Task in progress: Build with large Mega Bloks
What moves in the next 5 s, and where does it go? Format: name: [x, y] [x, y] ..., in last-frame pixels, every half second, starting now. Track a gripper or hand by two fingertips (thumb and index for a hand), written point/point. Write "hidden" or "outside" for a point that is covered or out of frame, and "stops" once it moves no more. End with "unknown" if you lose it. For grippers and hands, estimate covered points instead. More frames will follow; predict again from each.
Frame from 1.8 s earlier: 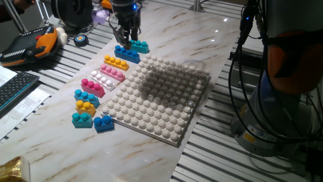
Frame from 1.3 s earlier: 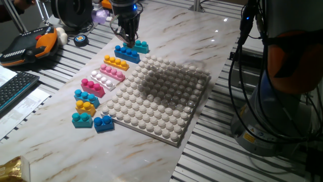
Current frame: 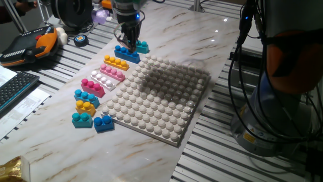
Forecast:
human hand: [29, 9]/[34, 5] [29, 9]/[34, 5] [30, 8]/[35, 5] [30, 8]/[35, 5] [28, 5]/[33, 2] [23, 8]/[27, 5] [18, 13]/[23, 10] [18, 15]/[22, 12] [17, 15]/[21, 12] [14, 15]/[17, 11] [14, 15]/[17, 11]
gripper: [132, 51]/[132, 51] [134, 50]/[134, 50] [130, 51]/[130, 51] [129, 49]/[129, 49] [132, 41]/[132, 41] [133, 37]/[133, 37] [136, 36]/[136, 36] [135, 39]/[135, 39] stops

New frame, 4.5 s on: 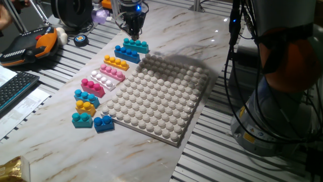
human hand: [14, 15]/[17, 11] [14, 15]/[17, 11] [15, 14]/[18, 10] [13, 14]/[15, 9] [15, 14]/[16, 7] [26, 8]/[29, 2] [31, 7]/[35, 4] [32, 9]/[37, 6] stops
gripper: [136, 39]/[136, 39] [136, 39]/[136, 39] [139, 38]/[139, 38] [141, 37]/[141, 37] [140, 38]/[143, 34] [139, 39]/[143, 34] [139, 40]/[143, 35] [139, 42]/[142, 37] [139, 45]/[142, 39] stops

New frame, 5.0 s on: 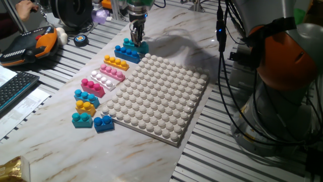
teal four-stud block: [136, 46] [135, 47] [135, 47] [135, 46] [136, 43] [137, 40] [140, 39] [147, 44] [153, 47] stops
gripper: [138, 46]/[141, 41] [138, 47]/[140, 42] [138, 48]/[141, 44] [138, 48]/[142, 44] [139, 47]/[141, 44] [139, 44]/[141, 40] [142, 38]/[144, 35] [149, 44]/[152, 40] [157, 46]/[160, 43] stops

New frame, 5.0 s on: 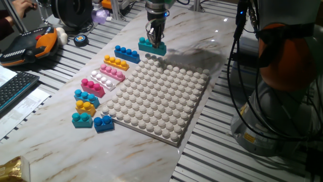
teal four-stud block: [152, 47] [154, 49] [156, 52] [157, 53] [157, 54] stops
human hand: [35, 8]/[41, 6] [35, 9]/[40, 7] [35, 10]/[40, 8] [35, 11]/[40, 9] [35, 11]/[40, 9] [35, 12]/[40, 10] [35, 13]/[41, 12] [35, 13]/[41, 12] [35, 13]/[40, 11] [32, 12]/[38, 11] [28, 11]/[33, 9]
gripper: [156, 46]/[159, 43] [160, 49]/[163, 46] [161, 51]/[163, 48] [162, 53]/[164, 49] [162, 54]/[164, 51] [162, 56]/[164, 52] [162, 58]/[164, 54] [161, 59]/[164, 55] [161, 58]/[164, 54] [158, 56]/[164, 48] [147, 51]/[154, 44]

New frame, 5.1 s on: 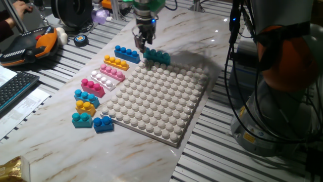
gripper: [144, 52]/[151, 44] [138, 53]/[145, 45] [138, 53]/[144, 46] [138, 53]/[144, 46] [133, 53]/[139, 45] [130, 54]/[136, 47] [128, 55]/[134, 48] [128, 55]/[133, 49] [128, 56]/[132, 51] [128, 56]/[131, 52] [127, 53]/[130, 50]

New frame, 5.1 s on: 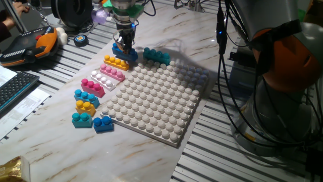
blue four-stud block: [125, 53] [127, 50] [136, 52] [144, 57] [147, 60] [147, 61] [147, 61] [148, 61] [150, 62] stops
human hand: [25, 13]/[30, 11] [24, 10]/[29, 8] [27, 10]/[33, 8] [30, 13]/[36, 10] [31, 14]/[37, 11] [31, 14]/[37, 12] [29, 14]/[35, 12] stops
gripper: [126, 53]/[129, 49] [128, 50]/[131, 46] [137, 52]/[140, 48] [146, 56]/[149, 52] [149, 59]/[152, 56] [150, 61]/[153, 57] [150, 61]/[153, 57] [150, 61]/[153, 57] [153, 61]/[155, 58] [154, 63]/[157, 59] [154, 65]/[157, 61]

